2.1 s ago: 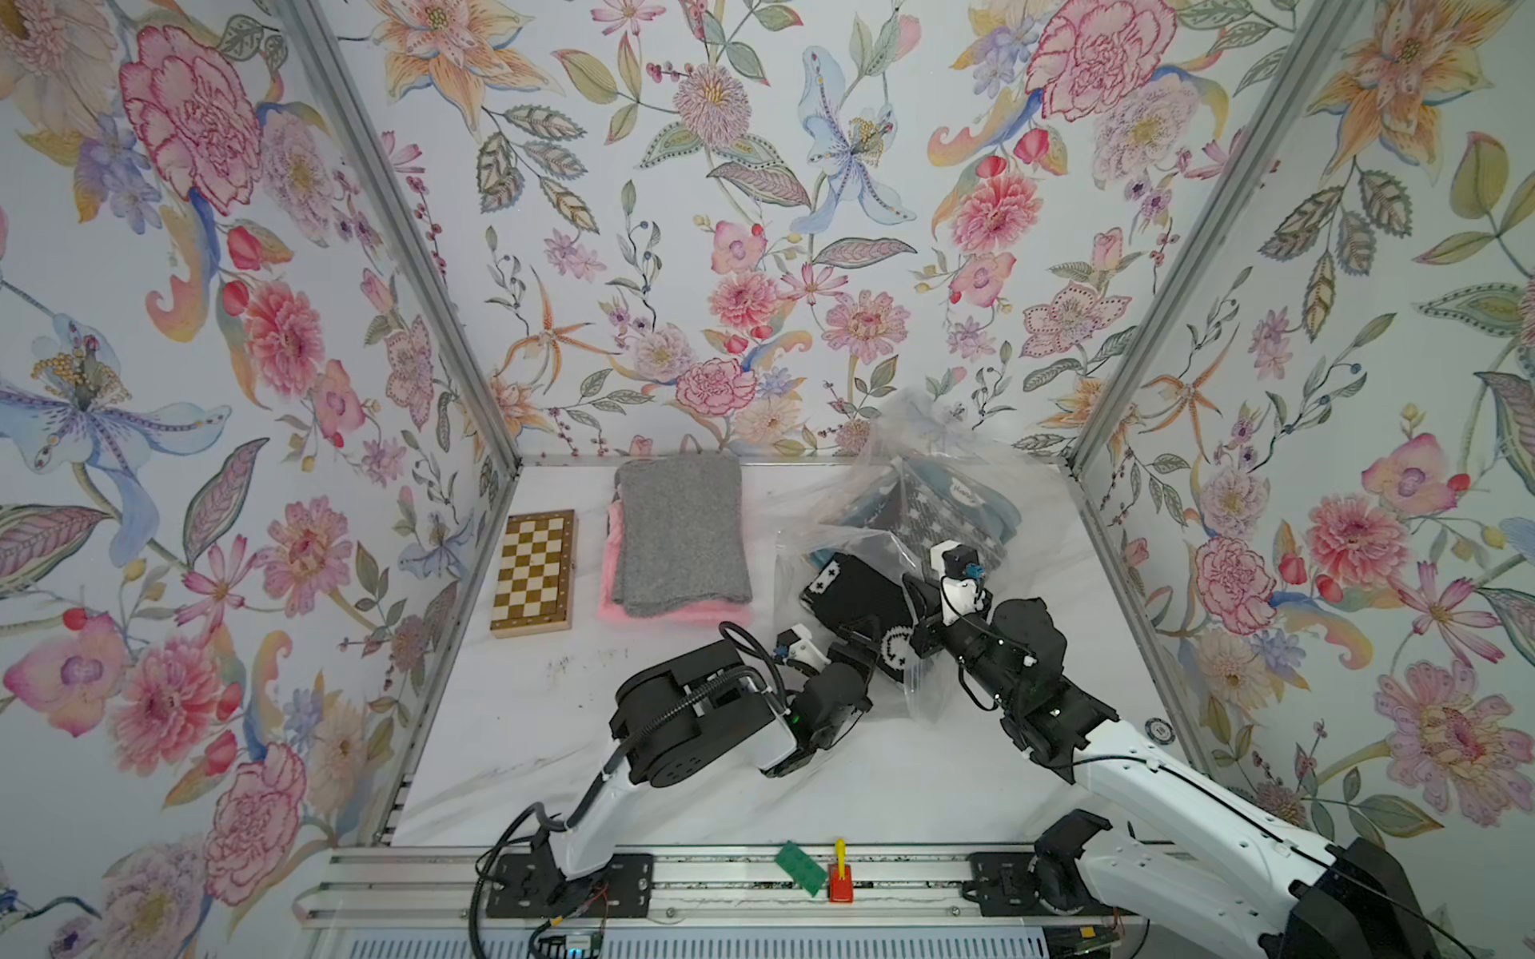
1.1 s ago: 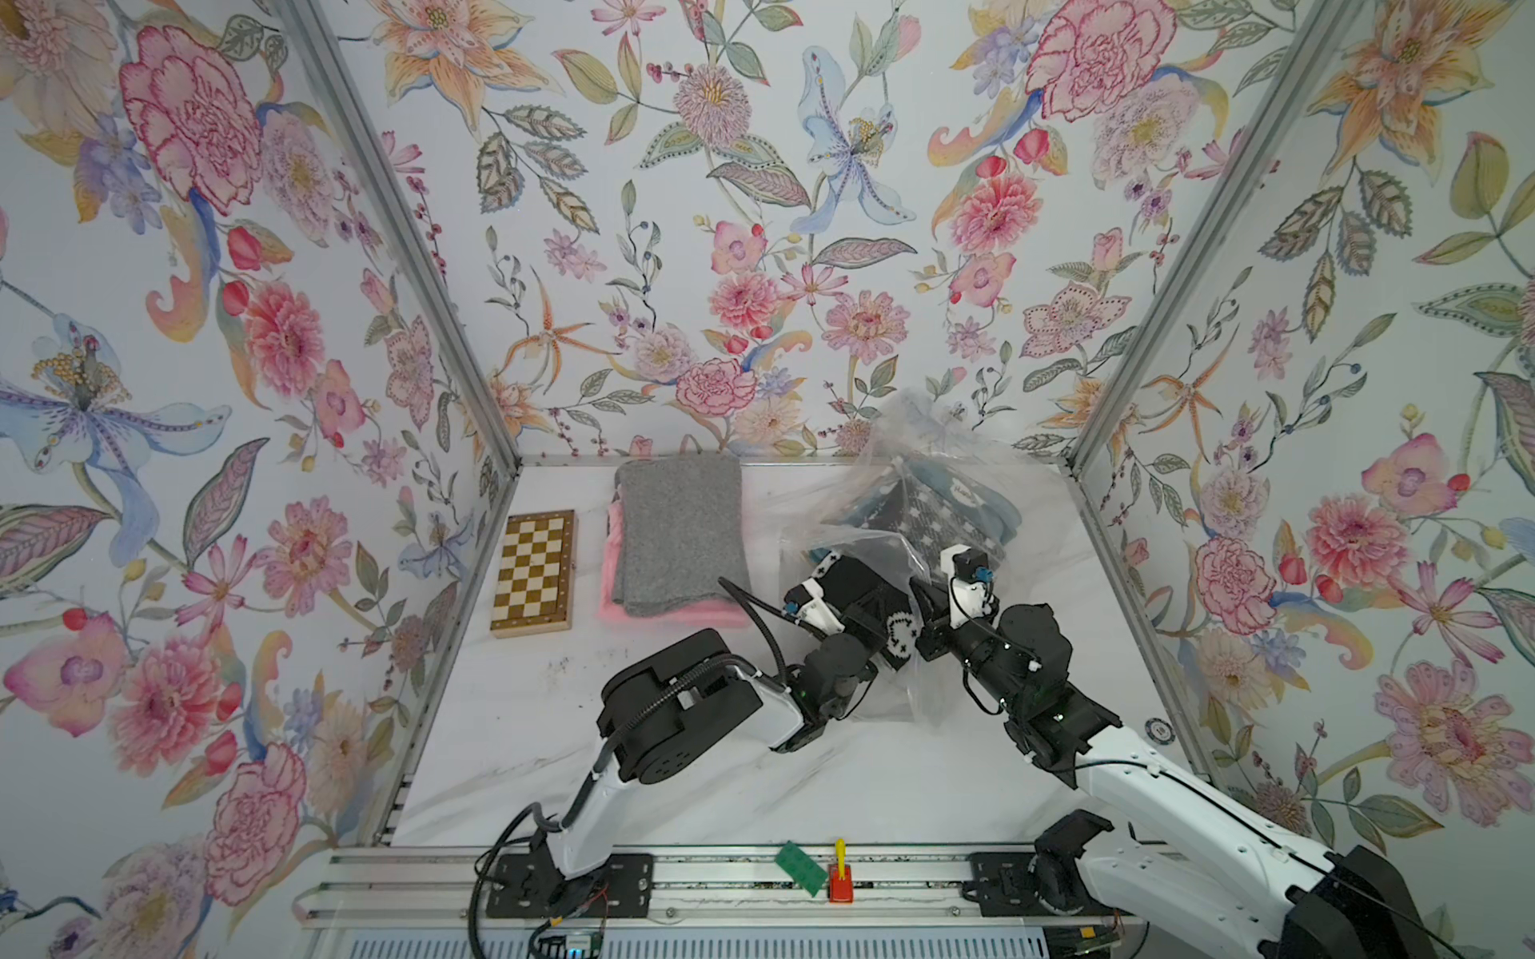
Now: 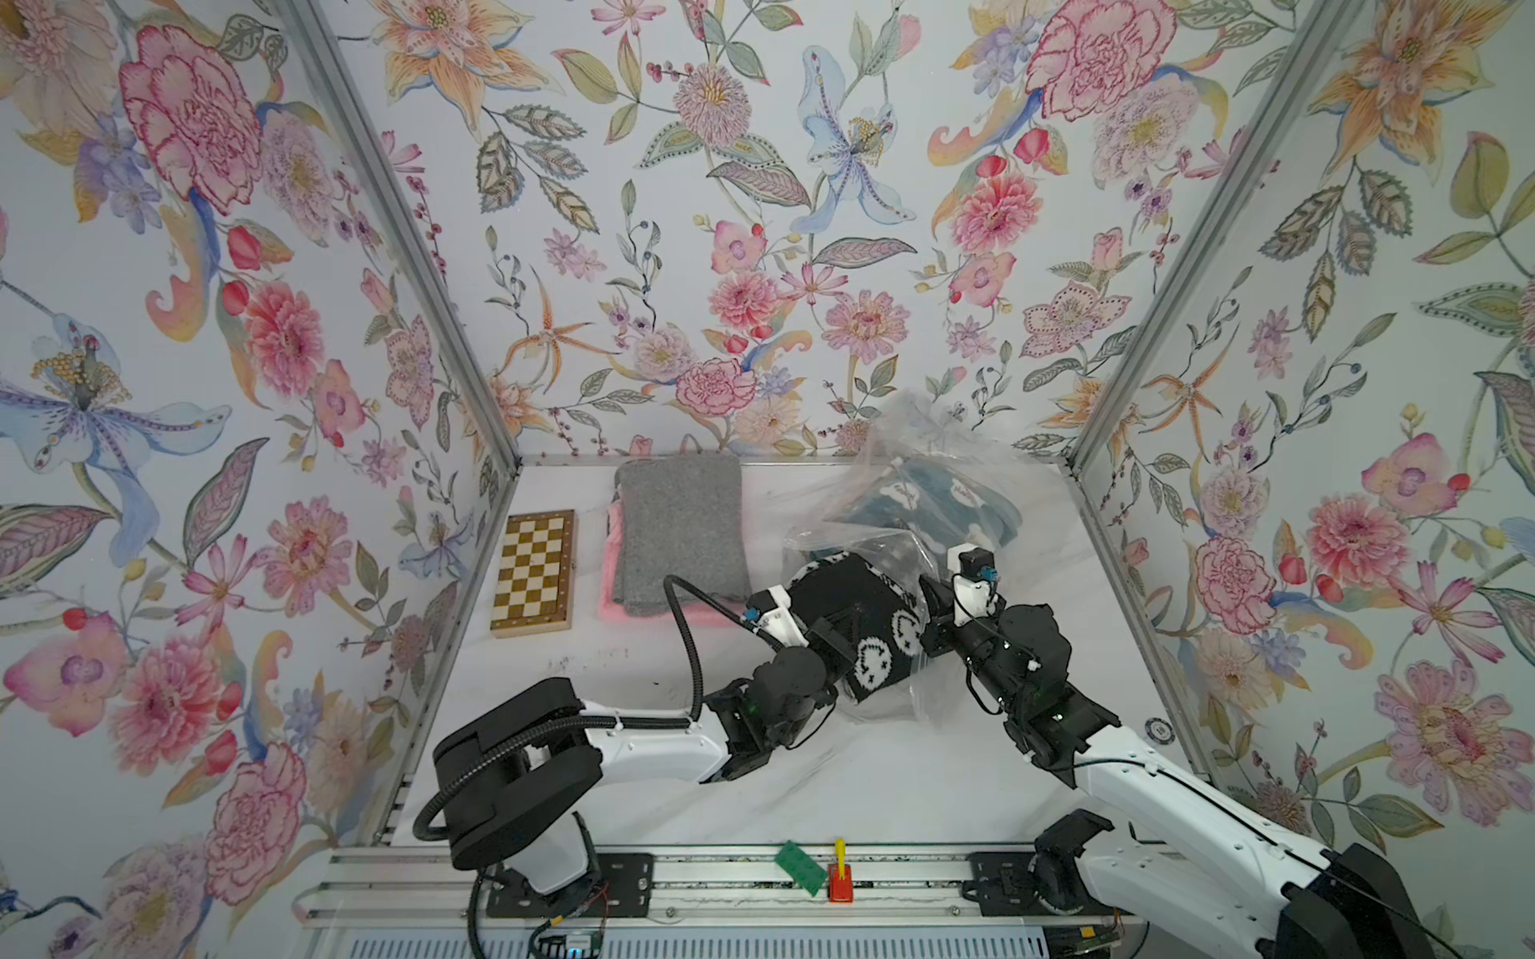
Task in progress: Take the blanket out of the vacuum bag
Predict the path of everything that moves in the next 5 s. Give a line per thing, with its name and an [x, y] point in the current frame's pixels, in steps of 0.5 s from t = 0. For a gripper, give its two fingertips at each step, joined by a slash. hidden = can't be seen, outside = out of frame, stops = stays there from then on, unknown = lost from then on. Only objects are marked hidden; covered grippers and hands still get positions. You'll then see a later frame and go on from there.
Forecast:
black and white smiley blanket: [861, 611] [837, 618] [817, 608] [784, 580] [728, 544] [629, 504] [624, 470] [642, 437] [654, 409] [659, 409] [664, 442]
left gripper: [820, 621]/[847, 650] [786, 613]/[819, 646] [772, 597]/[809, 632] [751, 562]/[785, 603] [711, 521]/[737, 567] [634, 488]/[659, 526] [630, 453]/[651, 485] [644, 417]/[661, 444] [654, 390]/[669, 414] [660, 395]/[674, 419] [667, 432]/[681, 456]

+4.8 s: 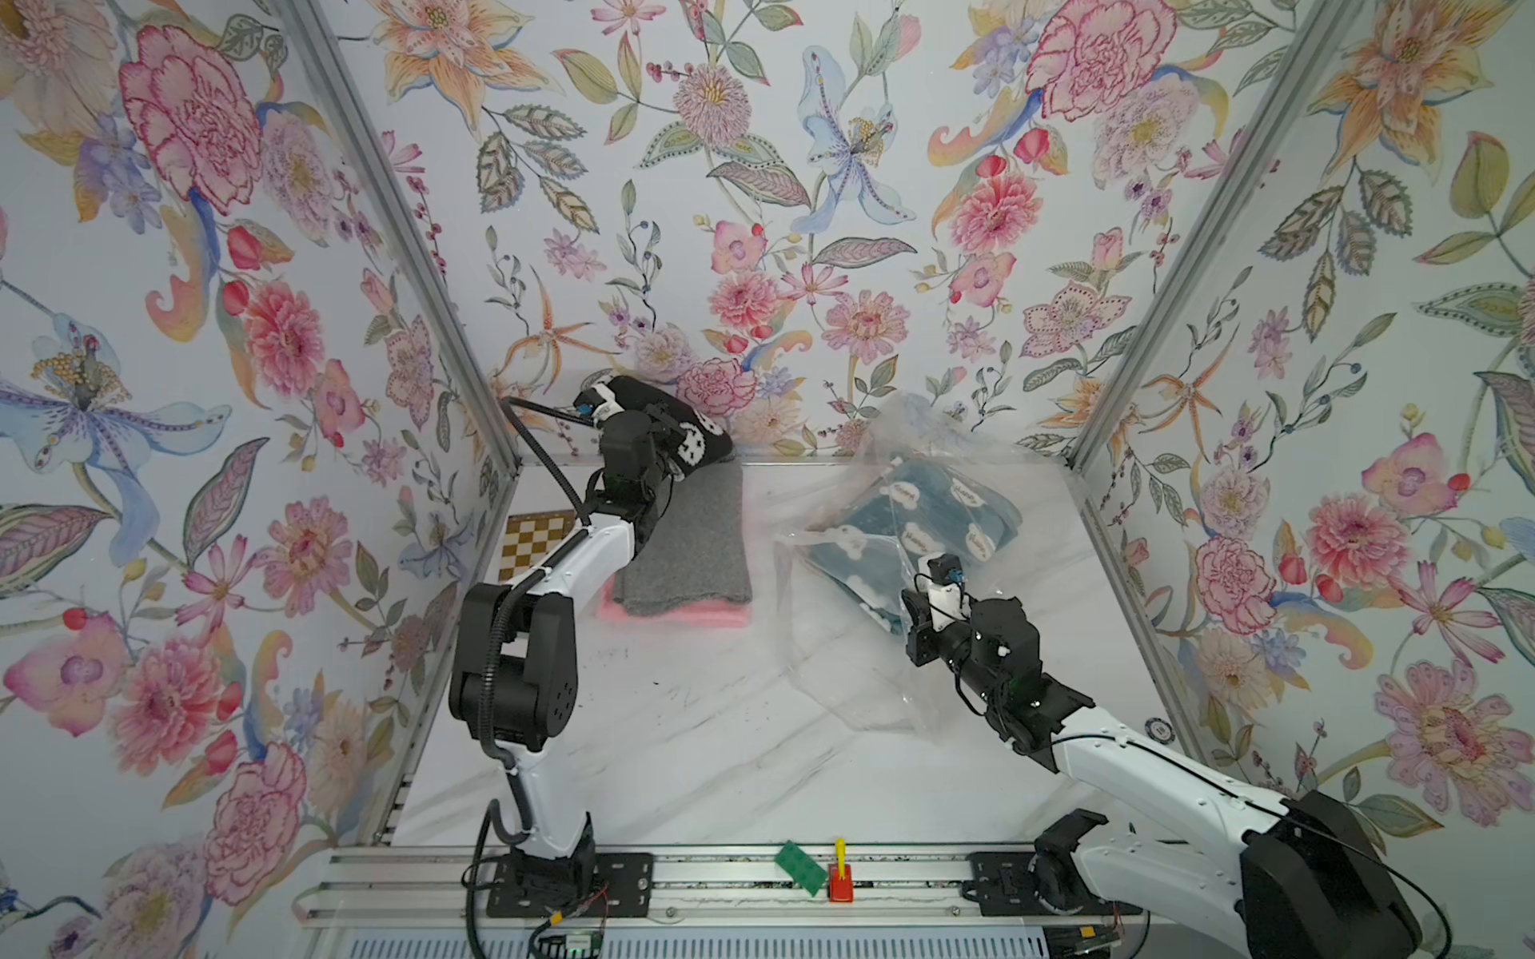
black and white smiley blanket: [662, 427] [668, 464] [676, 496] [679, 511] [679, 520] stops
left gripper: [664, 415]/[679, 439] [675, 454]/[689, 478] [705, 484]/[715, 508] [710, 506]/[720, 527] [715, 511]/[722, 535] [737, 521]/[744, 543] [705, 517]/[716, 542] [703, 529]/[715, 555] [686, 525]/[706, 555] [654, 519]/[680, 550] [652, 493]/[675, 524]

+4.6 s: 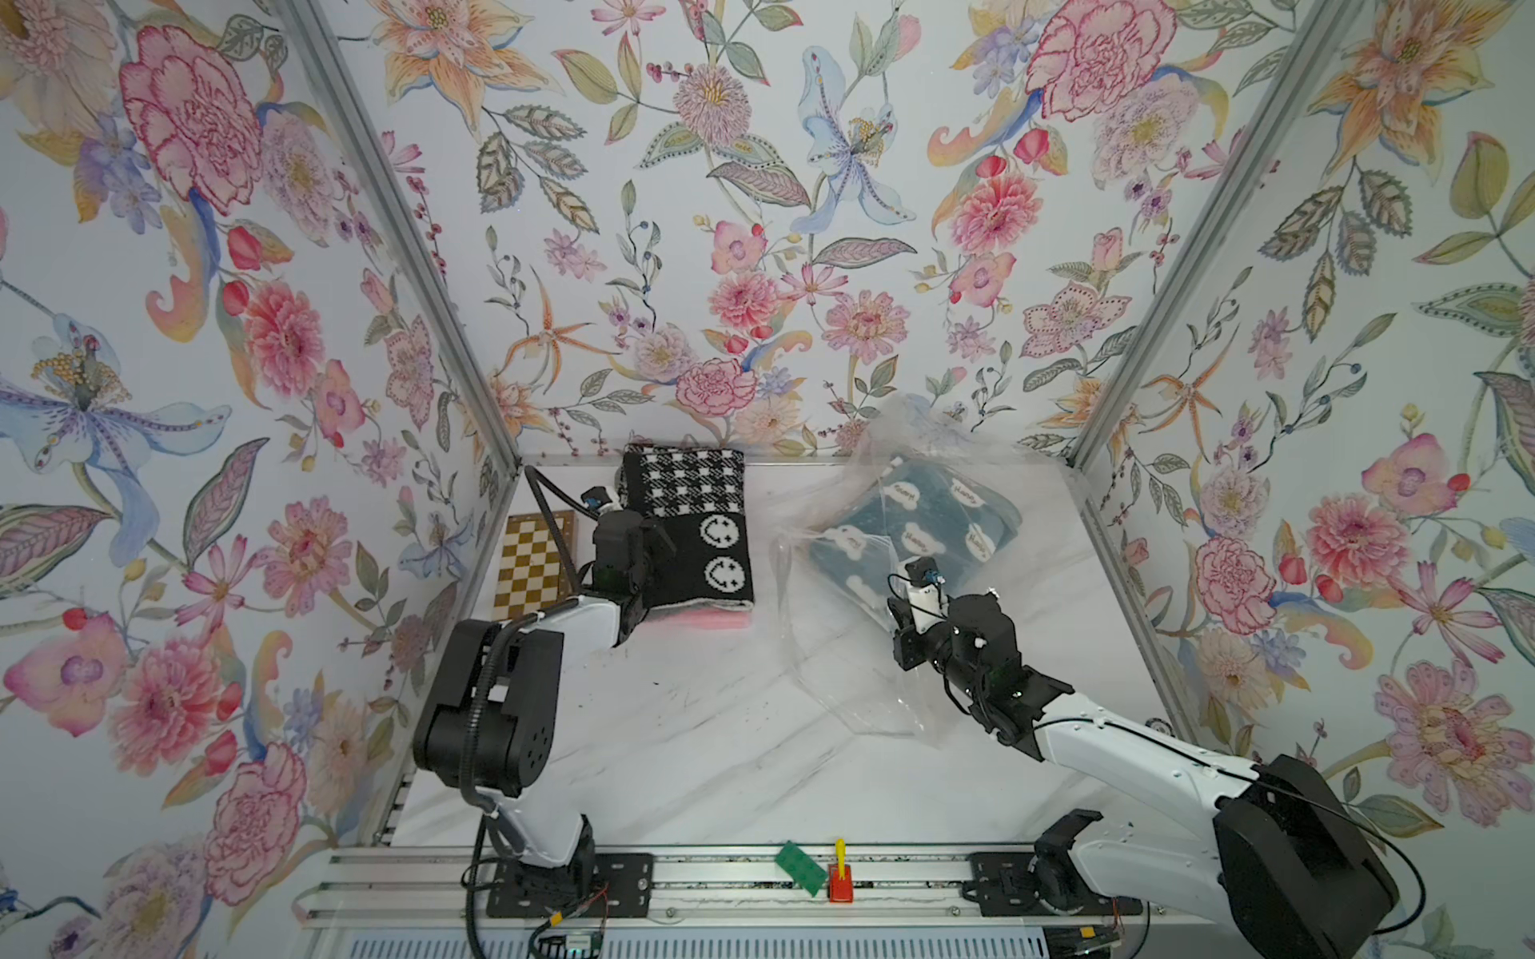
left gripper: [648, 518]/[674, 549] [653, 487]/[675, 518] [658, 456]/[676, 487] [658, 455]/[675, 488] [655, 475]/[672, 510] [666, 500]/[680, 541] [765, 566]/[763, 625] [854, 630]/[848, 676] [886, 612]/[880, 650] [894, 604]/[889, 640] [893, 600]/[891, 635]

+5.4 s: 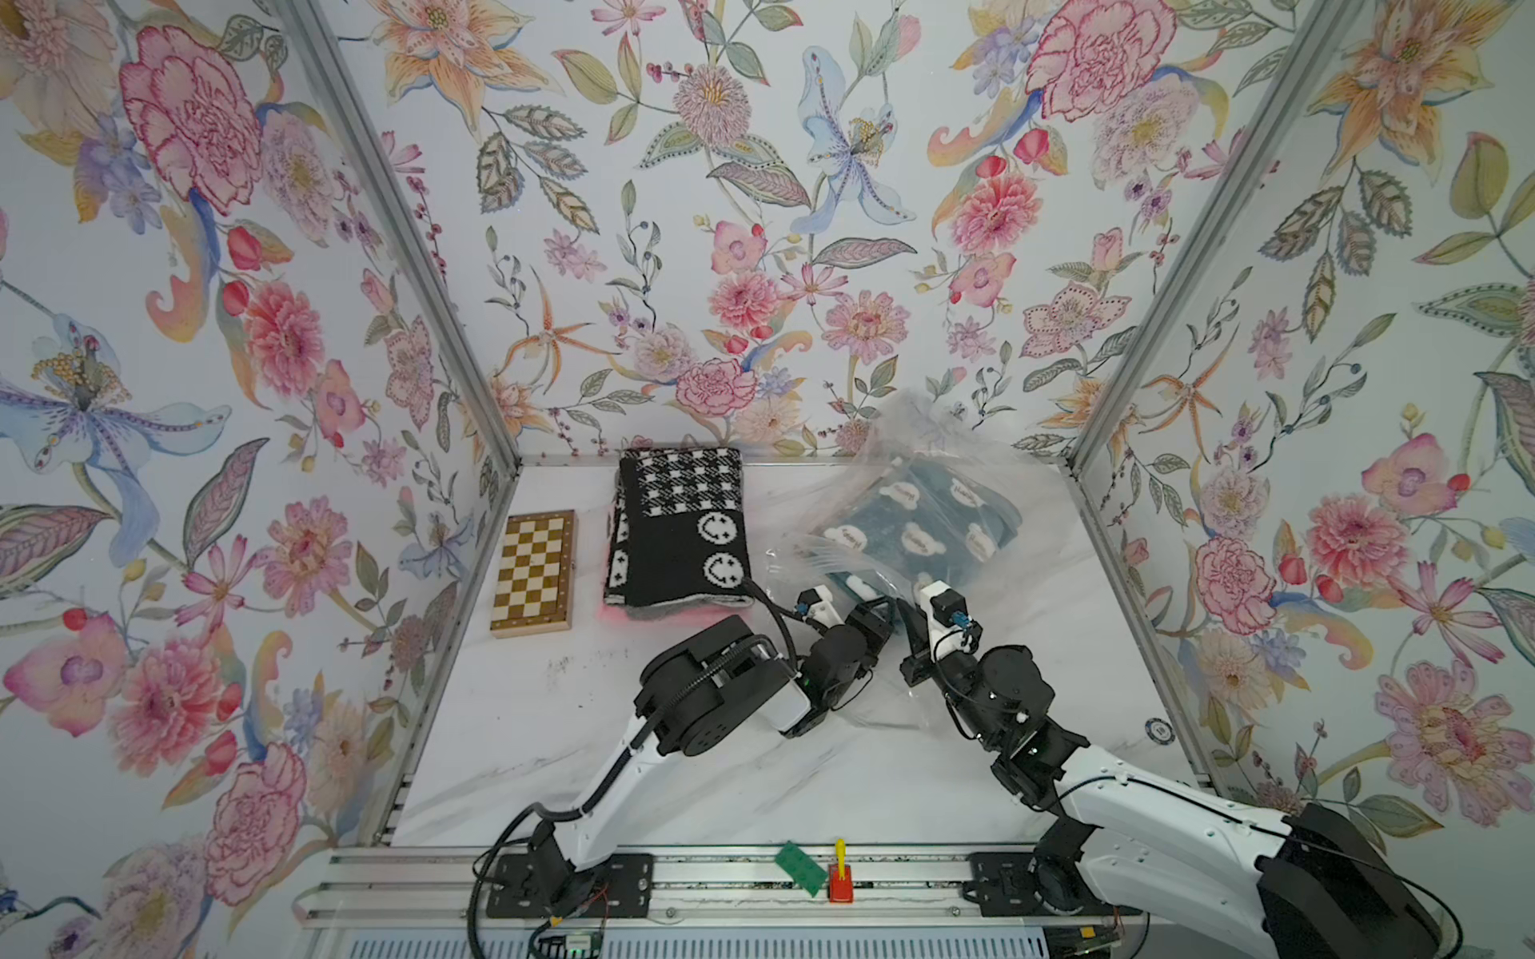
teal blanket with white clouds: [914, 537] [914, 537] [916, 537] [920, 543] [925, 565] [903, 599] [890, 611] [910, 593] [916, 593] [862, 632] [847, 645]
left gripper: [890, 597]/[892, 631] [875, 590]/[895, 621] [875, 589]/[893, 614] [878, 594]/[894, 613] [888, 618]/[901, 639] [874, 648]/[880, 674] [859, 658]/[863, 681] [872, 626]/[881, 648] [880, 629]/[891, 654] [846, 668]/[853, 694] [835, 688]/[840, 714]

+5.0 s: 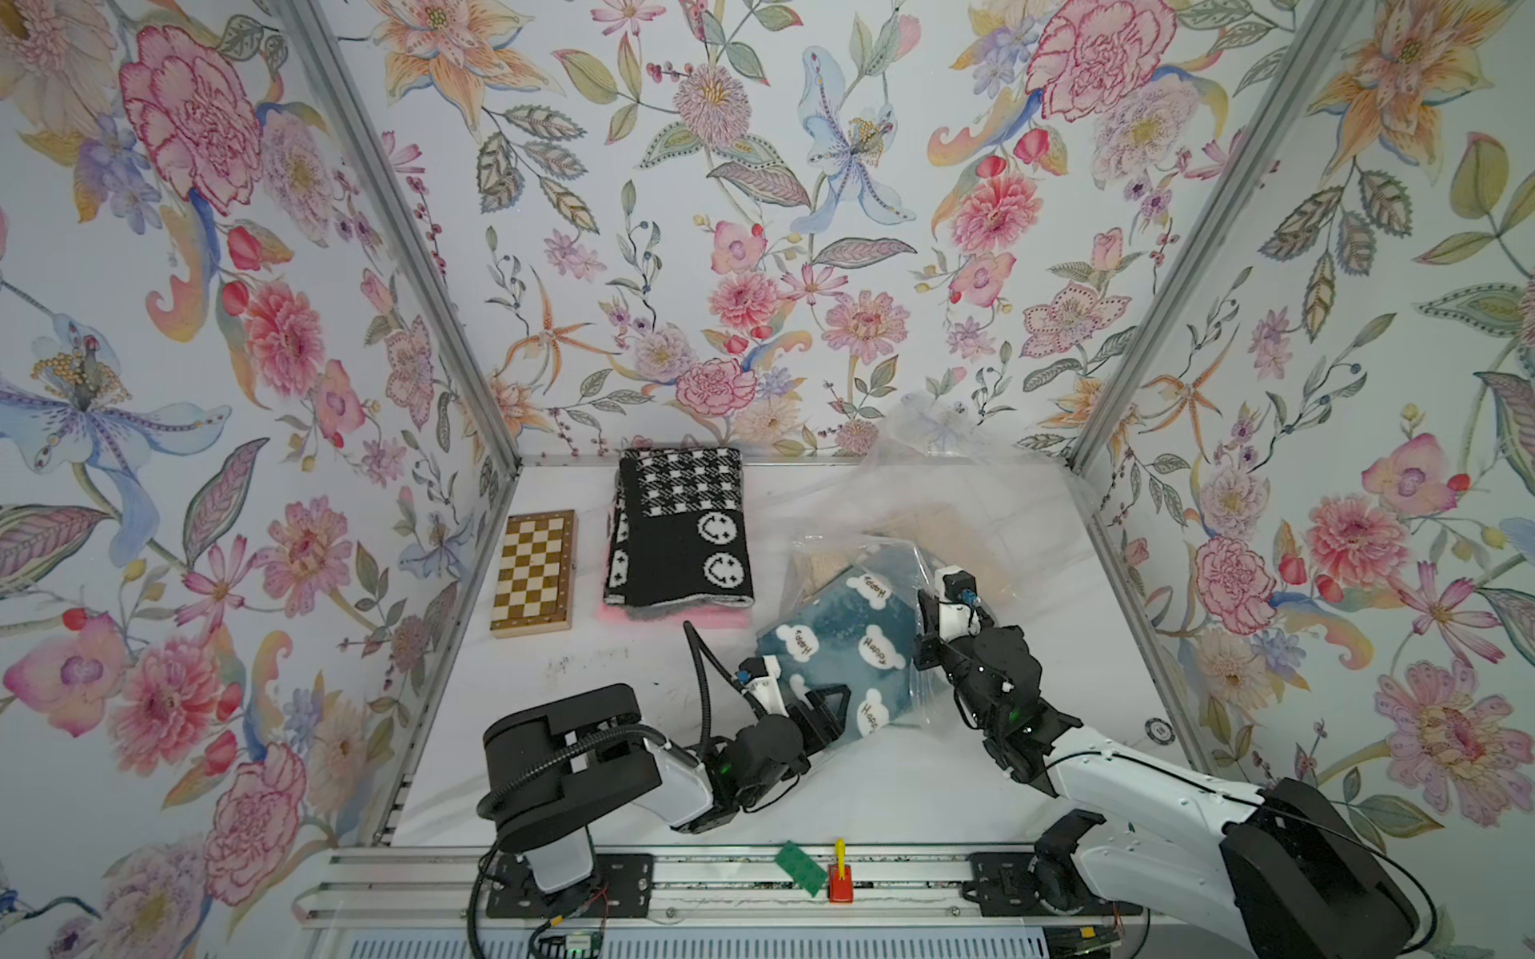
clear plastic vacuum bag: [909, 561] [909, 561] [910, 561] [911, 561] [902, 561] [880, 563] [872, 565] [867, 572] stops
beige folded blanket: [907, 573] [907, 573] [907, 573] [907, 573] [895, 575] [863, 579] [852, 588] [846, 610] [842, 625] stops
left gripper: [837, 688]/[842, 714] [811, 683]/[820, 714] [813, 673]/[825, 700] [815, 664]/[829, 686] [831, 646]/[841, 672] [829, 635]/[838, 665] [832, 624]/[841, 656] [830, 638]/[838, 669] [839, 652]/[845, 683] [842, 655]/[847, 686] [847, 590]/[853, 630]

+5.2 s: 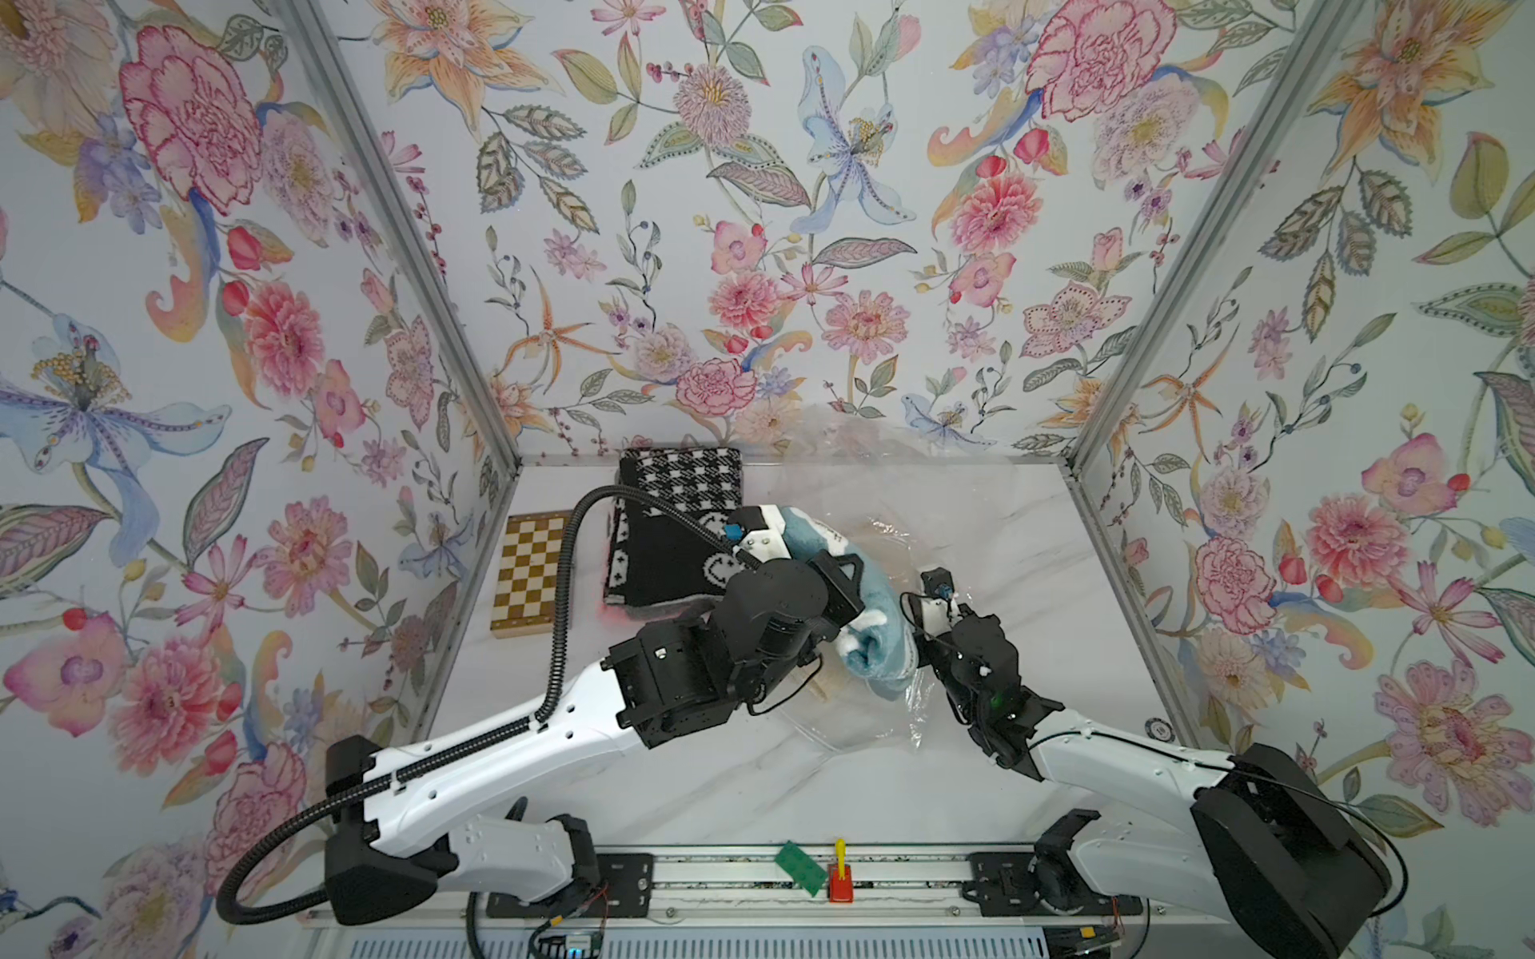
teal blanket with white clouds: [842, 604] [767, 532] [655, 483] [670, 453] [668, 402] [678, 382] [672, 394] [678, 435] [684, 474] [680, 491] [676, 501]
clear plastic vacuum bag: [863, 578] [866, 575] [893, 571] stops
beige folded blanket: [839, 626] [847, 611] [883, 598] stops
left gripper: [849, 563]/[856, 607] [760, 494]/[775, 554] [661, 442]/[691, 491] [673, 405]/[695, 437] [664, 346]/[681, 377] [675, 321]/[692, 354] [669, 344]/[684, 375] [672, 404]/[685, 432] [676, 461]/[688, 488] [672, 496]/[683, 525] [667, 518]/[676, 549]
right gripper: [904, 595]/[914, 599] [909, 602]/[921, 602] [943, 600]/[955, 600] [936, 613]/[948, 613] stops

